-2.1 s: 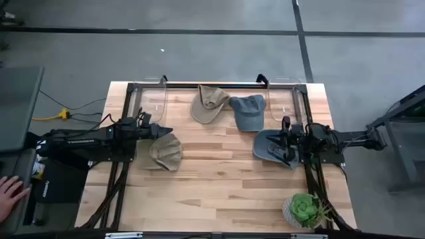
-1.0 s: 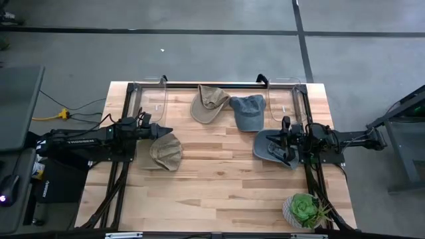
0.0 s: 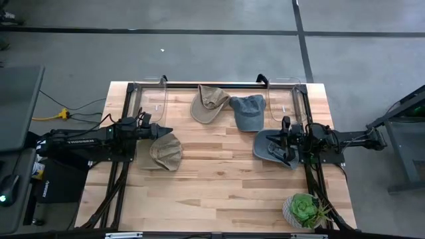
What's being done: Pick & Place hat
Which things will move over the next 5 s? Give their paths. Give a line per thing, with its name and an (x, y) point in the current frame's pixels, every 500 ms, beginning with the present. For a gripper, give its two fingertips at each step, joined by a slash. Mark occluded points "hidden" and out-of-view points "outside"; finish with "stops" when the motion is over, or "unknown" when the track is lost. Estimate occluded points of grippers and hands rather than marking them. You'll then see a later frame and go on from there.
robot's left gripper: (172, 131)/(173, 130) (172, 131)/(173, 130) (172, 131)/(173, 130) (172, 129)/(173, 128) (172, 130)/(173, 130) (168, 126)/(168, 128) (162, 123)/(164, 129) (164, 134)/(166, 141) (161, 151)/(161, 160) (159, 161)/(156, 174) (166, 165)/(162, 180)

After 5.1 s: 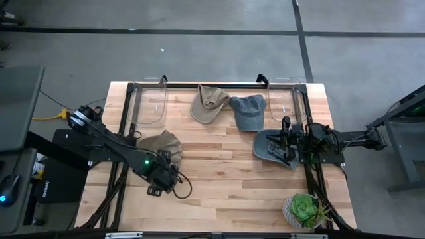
tan baseball cap: (159, 151) (159, 151) (159, 151) (159, 151) (159, 151) (159, 151) (160, 152) (162, 153) (167, 154) (173, 156) (177, 155)
robot's left gripper: (168, 166)/(164, 181) (160, 161)/(160, 176) (158, 158)/(157, 172) (161, 157)/(161, 171) (161, 160)/(161, 168) (161, 164)/(160, 166) (160, 165)/(160, 166) (164, 166)/(164, 166) (170, 166)/(170, 166) (176, 165)/(176, 165) (181, 161)/(181, 161)

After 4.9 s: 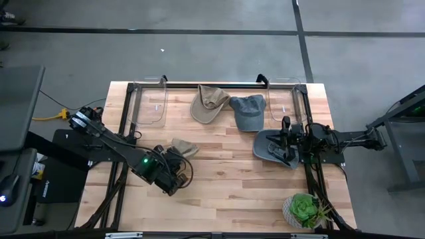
tan baseball cap: (176, 155) (179, 152) (183, 146) (175, 129) (165, 115) (147, 103) (134, 96) (126, 91) (122, 88) (128, 90) (135, 93)
robot's left gripper: (180, 163)/(180, 163) (185, 156)/(185, 156) (189, 149)/(189, 149) (177, 129)/(177, 129) (167, 114)/(167, 114) (148, 102)/(148, 102) (134, 95)/(134, 95) (128, 89)/(128, 89) (123, 86)/(123, 86) (125, 88)/(125, 88) (142, 87)/(142, 87)

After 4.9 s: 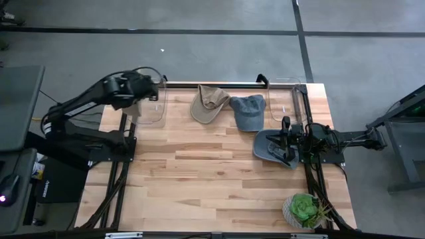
tan baseball cap: (133, 92) (139, 96) (142, 98) (144, 100) (146, 101) (148, 102) (149, 104) (149, 104) stops
robot's left gripper: (139, 87)/(139, 87) (147, 88)/(147, 88) (151, 89)/(151, 89) (153, 90)/(153, 90) (154, 88)/(154, 88) (159, 92)/(159, 92) (160, 94)/(160, 94) (159, 96)/(159, 96) (159, 97)/(160, 97) (156, 97)/(165, 99) (157, 96)/(166, 99)

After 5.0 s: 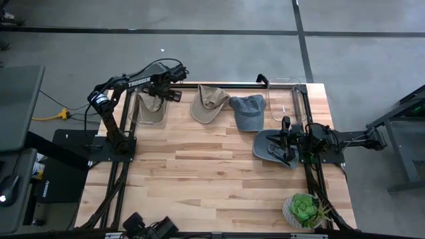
robot's left gripper: (157, 96)/(166, 99) (164, 90)/(173, 92) (177, 92)/(186, 92) (188, 90)/(196, 90) (191, 91)/(200, 92) (197, 94)/(207, 95) (194, 90)/(205, 89) (196, 94)/(206, 93) (199, 94)/(205, 94) (201, 94)/(201, 94) (199, 95)/(199, 95)

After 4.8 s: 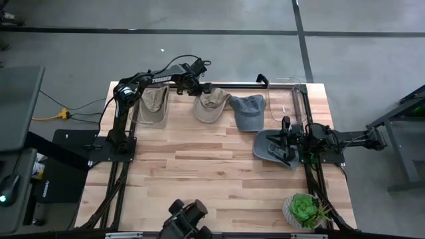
tan baseball cap: (211, 104) (210, 103) (209, 102) (210, 99) (216, 87) (214, 73) (204, 63) (185, 60) (163, 67) (149, 75) (150, 83)
robot's left gripper: (200, 95)/(200, 95) (198, 95)/(198, 95) (199, 90)/(199, 90) (200, 87)/(200, 87) (204, 76)/(204, 76) (206, 60)/(206, 60) (190, 51)/(190, 51) (168, 51)/(168, 51) (145, 58)/(145, 58) (129, 66)/(129, 66) (133, 77)/(133, 77)

